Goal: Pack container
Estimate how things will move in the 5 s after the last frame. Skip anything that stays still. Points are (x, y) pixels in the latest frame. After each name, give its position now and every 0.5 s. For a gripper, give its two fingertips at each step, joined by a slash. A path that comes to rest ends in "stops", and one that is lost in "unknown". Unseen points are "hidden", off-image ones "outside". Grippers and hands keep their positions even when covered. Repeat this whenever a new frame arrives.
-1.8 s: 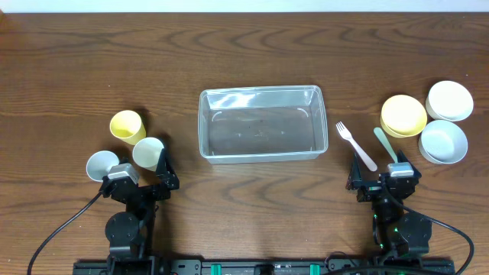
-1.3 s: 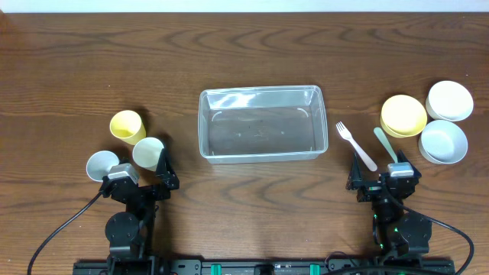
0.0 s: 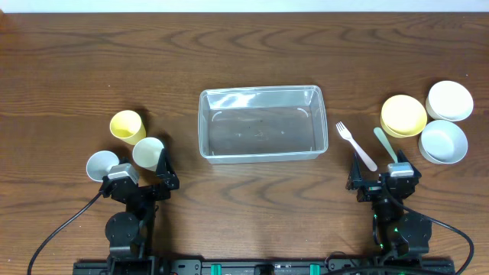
robot's left gripper: (127, 159)/(163, 152) (128, 160)/(163, 151) (129, 162)/(163, 152) (118, 158)/(156, 143) (119, 153)/(161, 138) (133, 149)/(171, 137) (145, 156)/(178, 146) (157, 154)/(165, 152) (161, 155)/(162, 155) (188, 123)/(189, 123) (219, 109)/(220, 109)
robot's right gripper: (354, 154)/(397, 151) (353, 154)/(396, 152) (349, 157)/(390, 155) (353, 152)/(395, 150) (348, 148)/(388, 147) stops

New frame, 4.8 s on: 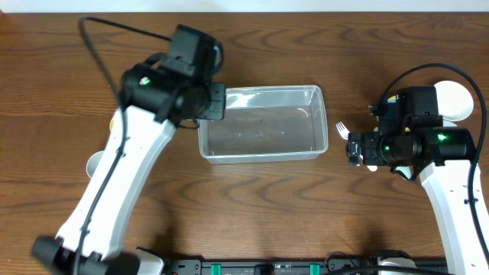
yellow cup: (128, 128) (128, 128) (128, 128) (128, 128) (128, 128) (129, 128) (129, 129) (130, 131) (143, 133) (177, 136) (210, 139)
robot's left gripper: (211, 103)/(212, 103) (225, 110)/(226, 111) (226, 113)/(233, 115) (216, 114)/(236, 118) (128, 91)/(161, 88) (122, 125)/(150, 118) (139, 129)/(148, 127) (144, 128)/(144, 128) (150, 128)/(151, 128) (204, 122)/(205, 122) (229, 143)/(230, 144)

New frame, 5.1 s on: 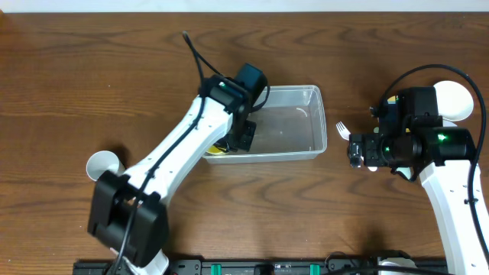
grey cup: (105, 167) (105, 167) (105, 167) (105, 167) (105, 167) (105, 167) (107, 165) (109, 163) (143, 128) (205, 112) (243, 105)
robot's left gripper: (230, 145)/(231, 145) (230, 148)/(231, 149) (222, 144)/(235, 149) (128, 115)/(158, 110) (93, 159)/(118, 142) (108, 172)/(131, 157) (117, 172)/(127, 165) (123, 174)/(123, 173) (168, 109)/(169, 109) (250, 100)/(251, 101) (256, 109)/(257, 110)

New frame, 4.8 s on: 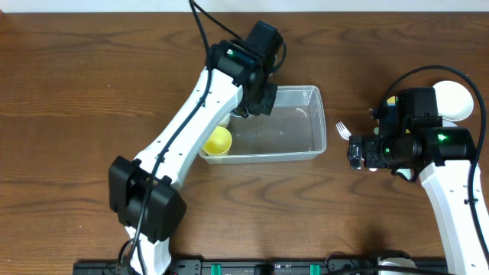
grey cup: (241, 103) (244, 108) (245, 112) stops
yellow bowl: (403, 116) (403, 116) (403, 116) (403, 116) (403, 116) (403, 116) (403, 116) (404, 117) (405, 119) (397, 118) (354, 110)
robot's left gripper: (256, 106)/(256, 106) (257, 113)/(257, 113) (249, 111)/(260, 114) (243, 112)/(263, 118) (196, 86)/(229, 92) (125, 119)/(158, 112) (140, 157)/(171, 149) stops
robot's right gripper: (348, 153)/(389, 153) (348, 153)/(389, 153) (348, 153)/(389, 153) (348, 153)/(389, 153) (347, 146)/(387, 146) (393, 85)/(440, 92) (381, 107)/(420, 111) (372, 119)/(398, 121) (383, 119)/(386, 119) (385, 119)/(385, 119) (353, 75)/(353, 75)

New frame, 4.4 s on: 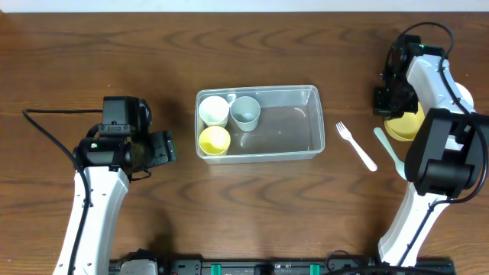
yellow bowl: (406, 120) (363, 112) (320, 103) hidden (293, 119) (290, 124) stops
light grey-blue bowl: (449, 147) (449, 147) (449, 147) (449, 147) (449, 147) (449, 147) (449, 147) (449, 147) (448, 148) (443, 156) (438, 150)
robot's right gripper: (385, 118)/(385, 118) (368, 80)/(368, 80) (293, 100)/(293, 100) (277, 119)/(277, 119) (276, 125)/(278, 123) (273, 128)/(286, 117) (369, 61)/(403, 67) (453, 117)/(478, 141) (424, 136)/(446, 155) (423, 143)/(427, 146) (418, 135)/(418, 135)

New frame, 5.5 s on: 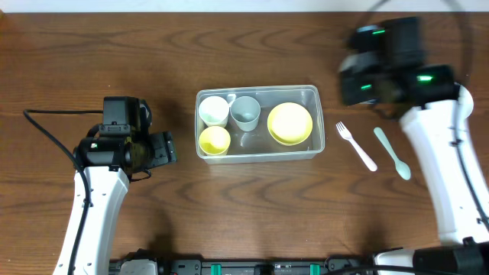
light grey-blue bowl: (373, 86) hidden (293, 117) (290, 125) stops
white bowl: (449, 102) (449, 102) (449, 102) (449, 102) (449, 102) (449, 102) (446, 106) (436, 113) (369, 98) (311, 104) (297, 110)
robot's right gripper: (339, 82)/(339, 82) (279, 116)/(279, 116) (278, 123)/(287, 116) (316, 78)/(338, 73) (436, 68)/(462, 77) (418, 98)/(441, 105) (426, 105)/(430, 106) (427, 101)/(427, 101) (351, 69)/(351, 69) (286, 113)/(286, 113) (281, 118)/(281, 118)

